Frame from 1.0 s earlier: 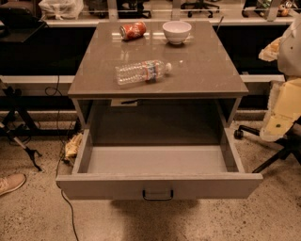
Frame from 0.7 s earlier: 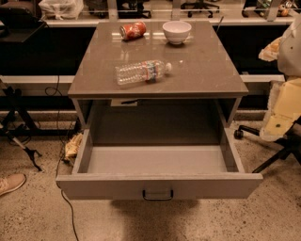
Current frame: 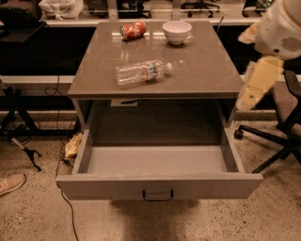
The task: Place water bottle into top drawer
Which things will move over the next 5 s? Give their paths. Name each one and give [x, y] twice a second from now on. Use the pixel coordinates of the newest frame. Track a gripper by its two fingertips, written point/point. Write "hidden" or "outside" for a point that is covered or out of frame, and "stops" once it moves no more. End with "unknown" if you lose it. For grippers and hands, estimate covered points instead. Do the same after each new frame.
clear plastic water bottle: [142, 72] [142, 72] [142, 72] [142, 72] [142, 72] [142, 72] [144, 75] [149, 76] [159, 74] [176, 83] [185, 99]
robot gripper: [242, 109]/[243, 93] [217, 89]/[218, 74] [194, 80]/[195, 66] [176, 81]/[176, 65] [164, 85]/[163, 68] [154, 90]/[153, 71] [150, 88]/[150, 74] [152, 85]/[152, 76] [162, 83]/[162, 74] [178, 93]/[178, 83] [185, 109]/[186, 99]

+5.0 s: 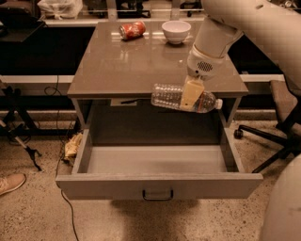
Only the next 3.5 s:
clear plastic water bottle: [185, 99] [184, 108] [174, 121] [158, 132] [143, 135] [136, 139] [133, 145] [123, 153]
robot gripper: [185, 109]/[186, 99] [183, 118]/[184, 108] [172, 131]/[174, 121] [156, 142]/[159, 132] [141, 144]/[144, 136] [133, 149]/[137, 140] [129, 153]/[133, 145] [132, 159]/[137, 148]

